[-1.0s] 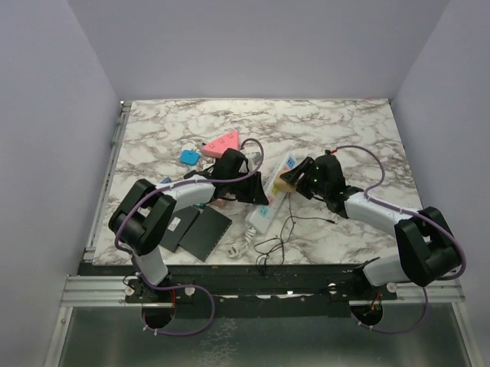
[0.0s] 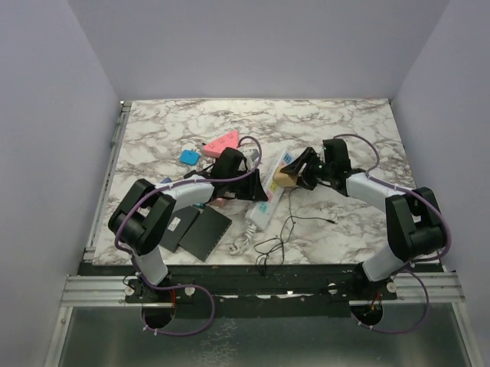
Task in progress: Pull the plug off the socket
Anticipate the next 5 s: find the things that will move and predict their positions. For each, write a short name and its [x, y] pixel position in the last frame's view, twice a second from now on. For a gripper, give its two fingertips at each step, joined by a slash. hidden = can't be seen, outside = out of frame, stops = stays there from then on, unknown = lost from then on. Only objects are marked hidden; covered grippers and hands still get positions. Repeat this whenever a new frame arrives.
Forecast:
tan cube plug: [284, 177] [286, 180] [283, 181] [283, 180] [291, 180] [304, 180] [310, 183] [313, 189] [319, 192] [324, 193] [324, 192]
white power strip: [272, 190] [272, 191] [269, 190] [269, 190] [269, 190] [269, 190] [269, 190] [269, 187] [270, 179] stops
robot's left gripper: [259, 199]/[265, 199] [260, 199]/[266, 200] [258, 200]/[264, 201] [257, 200]/[263, 200] [257, 199]/[263, 199] [257, 199]/[263, 199] [257, 199]/[263, 199] [257, 199]/[263, 199] [261, 187]/[267, 187] [245, 183]/[262, 185] [229, 153]/[250, 156]
robot's right gripper: [284, 171]/[293, 180] [287, 175]/[295, 183] [279, 178]/[288, 186] [279, 175]/[289, 184] [302, 157]/[312, 165] [309, 166]/[320, 173] [306, 180]/[317, 187] [309, 184]/[321, 191] [313, 181]/[331, 192] [323, 178]/[343, 189] [334, 163]/[356, 172]

